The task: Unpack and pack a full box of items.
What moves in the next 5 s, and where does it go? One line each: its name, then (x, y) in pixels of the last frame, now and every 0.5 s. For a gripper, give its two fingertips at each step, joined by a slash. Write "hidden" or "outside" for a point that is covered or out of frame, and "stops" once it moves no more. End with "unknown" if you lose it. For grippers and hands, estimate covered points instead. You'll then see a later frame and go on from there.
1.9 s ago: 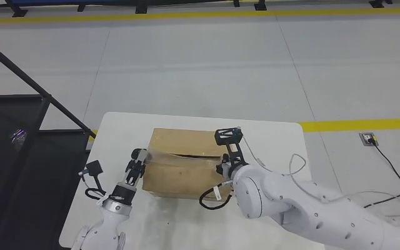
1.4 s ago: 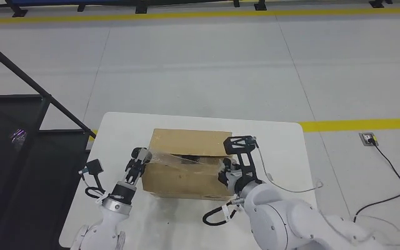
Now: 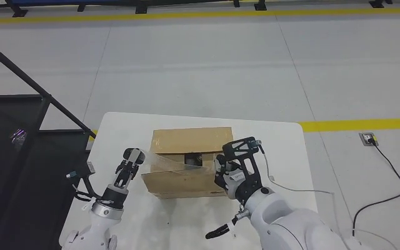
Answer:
brown cardboard box: (189, 163) (187, 163) (186, 163) (185, 162) (184, 160) (184, 160) (183, 163) (181, 167) stops
clear tape strip: (179, 165) (175, 166) (171, 166) (168, 166) (165, 168) (161, 171) (159, 172) (161, 170) (165, 164) (166, 159) (165, 157)
robot's left gripper: (138, 147)/(138, 147) (135, 148)/(134, 148) (130, 147)/(130, 147) (123, 146)/(123, 146) (120, 149)/(120, 149) (111, 149)/(111, 149) (110, 153)/(110, 153) (103, 152)/(102, 152) (117, 145)/(117, 145) (126, 142)/(126, 142) (126, 140)/(126, 140)
robot's right gripper: (215, 159)/(215, 159) (209, 160)/(210, 160) (203, 161)/(204, 160) (204, 162)/(204, 161) (200, 168)/(200, 167) (197, 176)/(197, 175) (198, 177)/(198, 177) (203, 177)/(203, 176) (203, 170)/(203, 169) (198, 161)/(198, 160) (197, 159)/(198, 159)

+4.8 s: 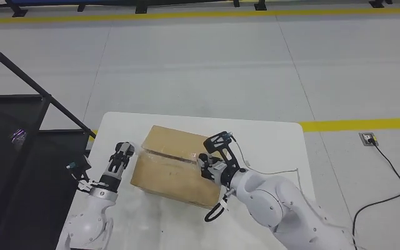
robot's left gripper: (128, 141)/(128, 141) (125, 140)/(125, 139) (126, 141)/(126, 140) (117, 144)/(115, 137) (137, 144)/(138, 139) (141, 145)/(143, 137) (145, 147)/(147, 140) (142, 147)/(143, 140) (107, 152)/(107, 145) (121, 162)/(125, 155) (140, 162)/(140, 162)
robot's right gripper: (197, 160)/(198, 160) (198, 159)/(198, 159) (198, 160)/(198, 160) (197, 160)/(198, 160) (197, 160)/(197, 160) (198, 159)/(198, 159) (194, 165)/(208, 159) (207, 166)/(234, 155) (198, 168)/(223, 157) (187, 153)/(208, 151) (163, 160)/(171, 160)

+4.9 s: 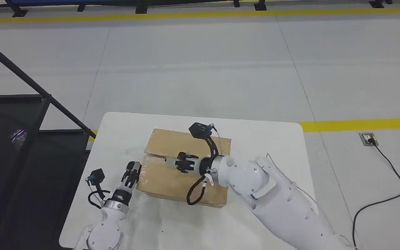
brown cardboard box: (187, 167) (187, 168) (187, 168) (188, 168) (188, 168) (188, 168) (188, 168) (192, 169) (198, 170) stops
clear tape strip: (171, 159) (172, 160) (173, 161) (174, 161) (174, 161) (174, 161) (176, 162) (181, 163) (187, 165) stops
robot's left gripper: (138, 161)/(138, 161) (139, 162)/(140, 162) (139, 159)/(139, 159) (139, 159)/(139, 159) (132, 157)/(132, 157) (118, 150)/(118, 149) (139, 146)/(139, 145) (147, 154)/(147, 154) (154, 159)/(154, 159) (149, 162)/(149, 162) (150, 163)/(150, 163)
robot's right gripper: (165, 160)/(180, 160) (164, 162)/(165, 162) (182, 164)/(182, 164) (202, 164)/(203, 164) (217, 166)/(217, 166) (217, 165)/(218, 165) (217, 166)/(218, 166) (215, 164)/(215, 164) (193, 161)/(193, 161) (175, 159)/(175, 159) (153, 159)/(153, 159)

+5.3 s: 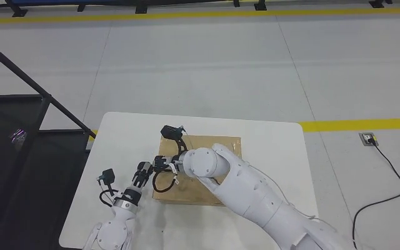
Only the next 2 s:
robot's right gripper: (153, 164)/(153, 164) (167, 166)/(168, 166) (191, 165)/(191, 165) (218, 167)/(218, 167) (238, 165)/(238, 165)

